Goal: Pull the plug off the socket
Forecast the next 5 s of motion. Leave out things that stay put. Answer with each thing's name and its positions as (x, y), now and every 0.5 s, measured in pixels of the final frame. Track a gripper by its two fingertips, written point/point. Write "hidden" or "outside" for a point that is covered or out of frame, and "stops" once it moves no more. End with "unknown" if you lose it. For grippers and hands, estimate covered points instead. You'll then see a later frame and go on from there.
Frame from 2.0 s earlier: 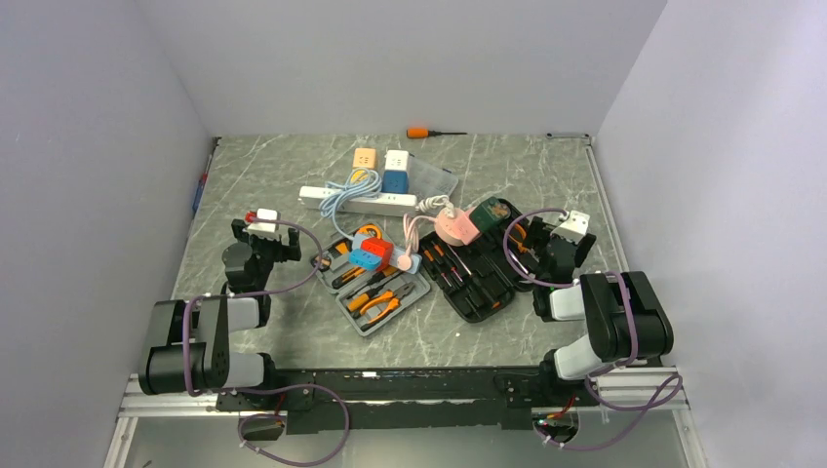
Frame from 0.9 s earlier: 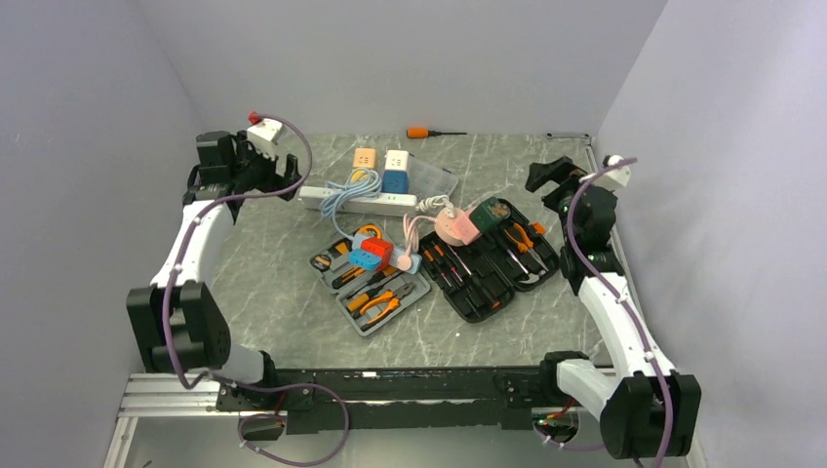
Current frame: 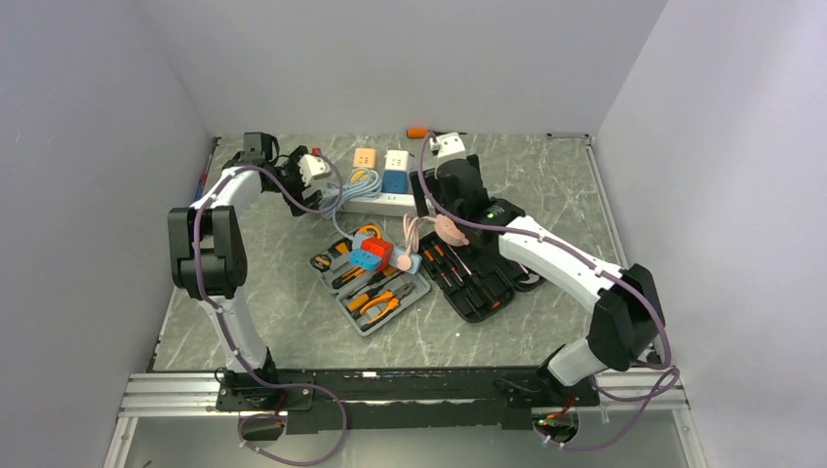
long white power strip: (358, 200) (358, 200) (354, 200) (349, 202) (349, 202) (349, 202) (349, 202) (349, 202) (338, 193) (316, 184) (293, 174)
peach and yellow cube adapter: (363, 164) (363, 164) (359, 164) (343, 167) (342, 168) (342, 168) (342, 168) (342, 168) (329, 156) (305, 148) (280, 140)
white and blue cube adapter: (395, 171) (395, 171) (392, 168) (376, 167) (376, 168) (376, 168) (376, 168) (375, 167) (362, 154) (336, 143) (309, 133)
coiled light blue cable: (350, 193) (350, 193) (350, 198) (341, 200) (341, 204) (341, 204) (341, 204) (341, 204) (333, 190) (311, 186) (289, 183)
light blue power strip: (386, 253) (386, 253) (385, 253) (383, 252) (382, 253) (382, 253) (382, 251) (381, 251) (379, 232) (354, 224) (327, 217)
red and blue cube adapter: (371, 255) (371, 255) (370, 255) (370, 255) (370, 256) (370, 255) (371, 251) (370, 251) (364, 234) (338, 227) (311, 220)
round pink plug: (404, 261) (404, 261) (403, 261) (403, 257) (403, 257) (403, 257) (403, 255) (402, 252) (397, 231) (371, 222) (342, 215)
pink socket with cube adapter: (455, 226) (455, 226) (455, 226) (452, 212) (451, 211) (452, 209) (457, 205) (457, 204) (442, 199) (413, 185) (384, 171)
dark green cube adapter: hidden hidden hidden hidden hidden (480, 183) (477, 180) (477, 180) (465, 188) (435, 170) (403, 150)
robot's left gripper: (310, 176)/(320, 206) (321, 185)/(326, 205) (319, 194)/(322, 207) (305, 197)/(310, 210) (306, 200)/(310, 213) (305, 200)/(310, 213) (305, 200)/(309, 213) (305, 200)/(309, 213) (294, 190)/(300, 203) (265, 181)/(273, 192) (243, 176)/(252, 187)
robot's right gripper: (421, 195)/(459, 184) (413, 215)/(443, 204) (411, 214)/(440, 205) (426, 175)/(456, 167) (412, 204)/(438, 191) (402, 211)/(434, 199) (391, 246)/(418, 237) (394, 231)/(408, 228) (387, 212)/(391, 211) (344, 202)/(348, 200) (330, 199)/(335, 197)

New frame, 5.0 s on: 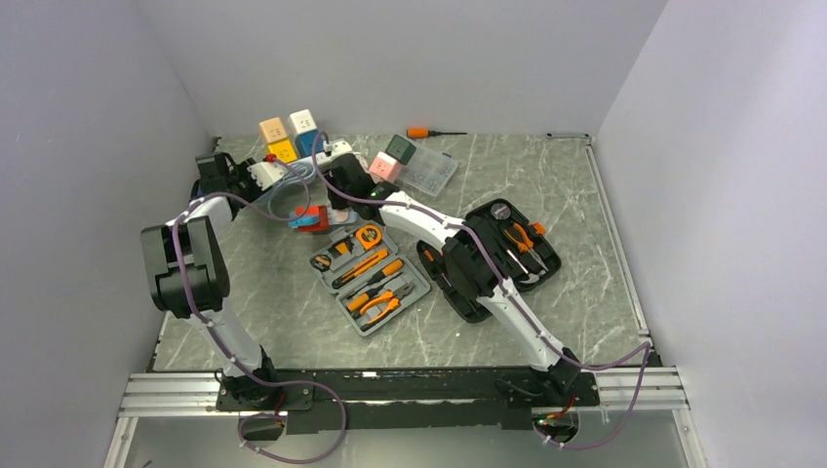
grey tool case: (370, 281) (370, 281) (370, 281) (370, 281) (361, 294) (351, 308) (340, 311) (329, 310) (317, 309) (306, 308) (295, 307)
coiled light blue cable: (287, 182) (282, 175) (277, 167) (272, 160) stops
robot's left gripper: (243, 176)/(252, 187) (229, 163)/(253, 190) (234, 158)/(261, 186) (246, 206)/(274, 236) (247, 225)/(277, 255) (253, 244)/(282, 273) (253, 245)/(282, 273) (253, 244)/(282, 273) (252, 242)/(282, 270) (251, 238)/(282, 266) (247, 236)/(279, 263)
robot's right gripper: (328, 199)/(335, 197) (335, 203)/(363, 195) (371, 214)/(399, 206) (376, 259)/(399, 250) (370, 270)/(377, 267) (375, 278)/(390, 274) (401, 298)/(415, 293) (398, 298)/(417, 290) (395, 304)/(411, 297) (384, 299)/(385, 298) (333, 304)/(339, 302)

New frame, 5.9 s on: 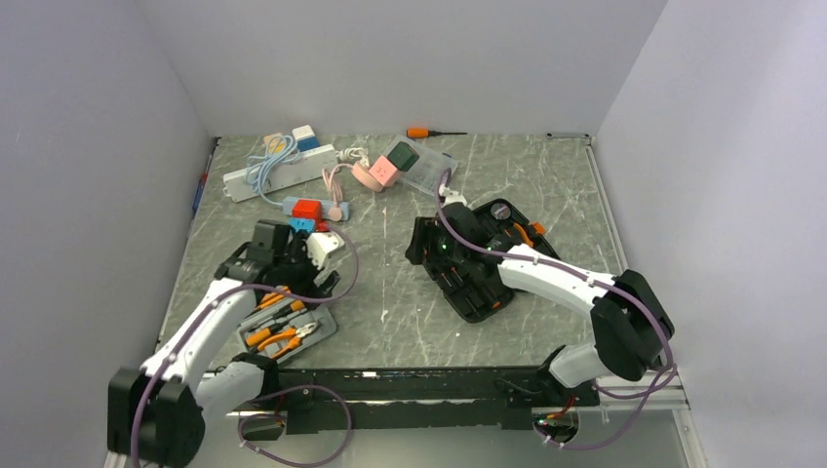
grey tool case: (275, 305) (272, 304) (268, 303) (264, 302) (261, 301) (257, 301) (253, 300) (250, 299) (247, 289) (244, 279) (243, 277)
robot's left gripper: (310, 267)/(330, 295) (310, 270)/(336, 293) (300, 266)/(328, 283) (271, 247)/(302, 266) (221, 278)/(256, 290) (218, 273)/(255, 285) (216, 267)/(253, 278) (211, 257)/(250, 267) (211, 258)/(250, 270) (217, 260)/(255, 273) (253, 274)/(283, 288)
robot's right gripper: (407, 253)/(431, 253) (419, 266)/(443, 266) (421, 261)/(443, 261) (376, 281)/(398, 271) (313, 306)/(330, 292) (319, 314)/(332, 303) (323, 312)/(326, 310) (301, 295)/(302, 295) (284, 292)/(285, 293) (274, 298)/(307, 299) (387, 250)/(417, 254)

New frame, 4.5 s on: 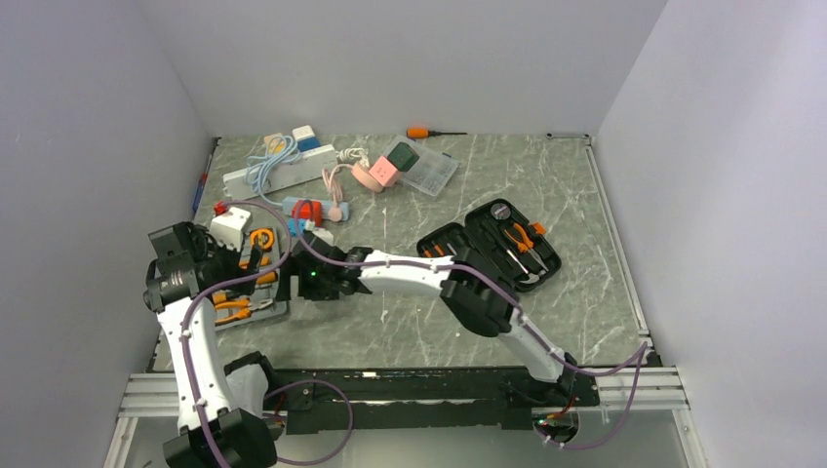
black tool case: (488, 260) (488, 260) (488, 260) (491, 260) (495, 259) (499, 259) (503, 258) (508, 258) (512, 257) (516, 257) (520, 256)
clear plastic organizer box: (424, 165) (424, 165) (424, 165) (427, 166) (433, 166) (439, 166) (445, 166) (452, 166) (458, 166) (464, 166) (470, 167)
robot's left gripper: (219, 261)/(257, 274) (256, 274)/(285, 289) (274, 277)/(294, 292) (277, 288)/(286, 296) (262, 298)/(288, 321) (264, 252)/(293, 277) stops
robot's right gripper: (279, 297)/(312, 297) (398, 251)/(428, 256) (435, 253)/(462, 258) (421, 262)/(445, 264) (405, 253)/(429, 254) (393, 262)/(415, 260) (439, 244)/(459, 249) (483, 245)/(500, 253) (446, 202)/(474, 209) (413, 198)/(443, 190) (403, 179)/(432, 171)

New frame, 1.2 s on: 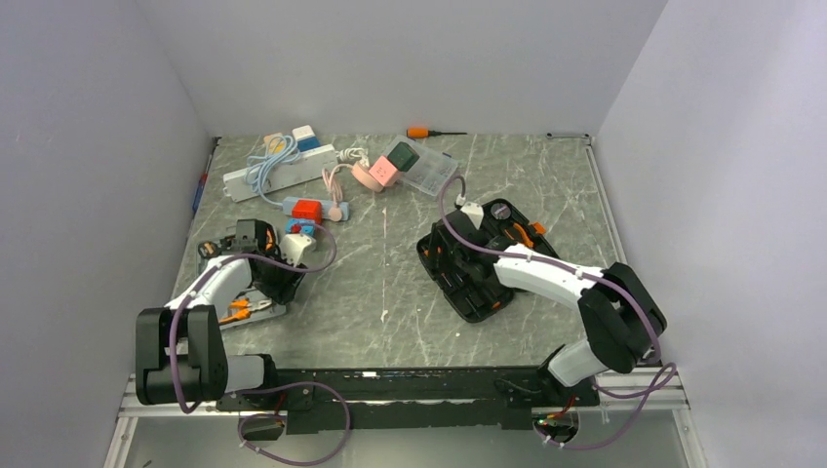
black tool case: (488, 260) (493, 259) (497, 259) (501, 258) (505, 258) (509, 257) (514, 257) (518, 256) (522, 256) (526, 255) (530, 255)
clear plastic organizer box: (424, 165) (430, 166) (436, 166) (442, 166) (448, 166) (454, 166) (460, 166) (466, 166) (472, 167) (478, 167) (484, 167)
robot's left gripper: (277, 286)/(292, 298) (272, 294)/(283, 304) (260, 276)/(288, 300) (266, 256)/(295, 280) (266, 256)/(295, 280) (266, 255)/(295, 279) stops
robot's right gripper: (429, 259)/(455, 263) (420, 261)/(444, 262) (394, 254)/(417, 253) (405, 251)/(426, 252) (456, 246)/(475, 252) (487, 244)/(505, 253) (416, 193)/(448, 192) (405, 185)/(435, 176) (409, 175)/(437, 170) (476, 165)/(500, 173) (426, 169)/(454, 169)

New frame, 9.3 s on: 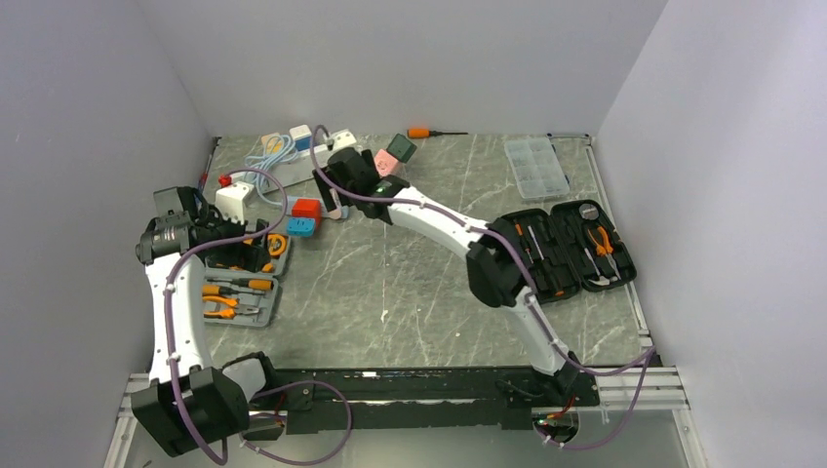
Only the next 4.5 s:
grey tool case: (243, 279) (243, 279) (243, 279) (243, 279) (245, 281) (249, 285) (256, 291) (258, 294) (251, 291) (246, 288)
long white power strip: (278, 172) (278, 171) (278, 171) (278, 171) (303, 194) (320, 207) (331, 213) (337, 216) stops
peach and yellow cube adapter: (273, 147) (273, 147) (273, 147) (273, 147) (296, 165) (314, 176) (328, 182) (335, 185) stops
white and blue cube adapter: (302, 137) (302, 137) (302, 137) (302, 137) (327, 158) (346, 172) (360, 178) (367, 181) stops
coiled light blue cable: (269, 159) (269, 159) (269, 159) (270, 159) (296, 182) (314, 196) (327, 201) (334, 205) stops
light blue power strip: (317, 208) (317, 207) (318, 206) (323, 209) (361, 237) (384, 255) (394, 264) (399, 269) stops
red and blue cube adapter: (304, 217) (306, 217) (308, 217) (312, 222) (352, 249) (374, 265) (382, 272) (386, 275) hidden hidden
round pink plug: (335, 212) (336, 211) (337, 209) (343, 213) (384, 245) (407, 265) (415, 273) (420, 278) hidden hidden
pink socket with cube adapter: (380, 168) (380, 168) (380, 167) (381, 167) (409, 181) (429, 192) (442, 199) (448, 203) stops
dark green cube adapter: (401, 147) (401, 147) (402, 146) (402, 146) (427, 156) (446, 165) (461, 173) (469, 178) stops
robot's left gripper: (234, 247)/(270, 258) (235, 250)/(270, 263) (234, 254)/(270, 267) (231, 255)/(267, 268) (231, 257)/(267, 271) (233, 257)/(268, 274) (262, 258)/(291, 283) (329, 256)/(332, 300) (406, 286)/(389, 321) (434, 272)/(421, 307)
robot's right gripper: (331, 196)/(363, 183) (332, 200)/(362, 190) (326, 201)/(349, 194) (341, 204)/(343, 204) (387, 236)/(388, 236) (424, 260)/(425, 260) (428, 265)/(429, 265) (419, 269)/(421, 269) (416, 271)/(418, 272) (422, 282)/(444, 287)

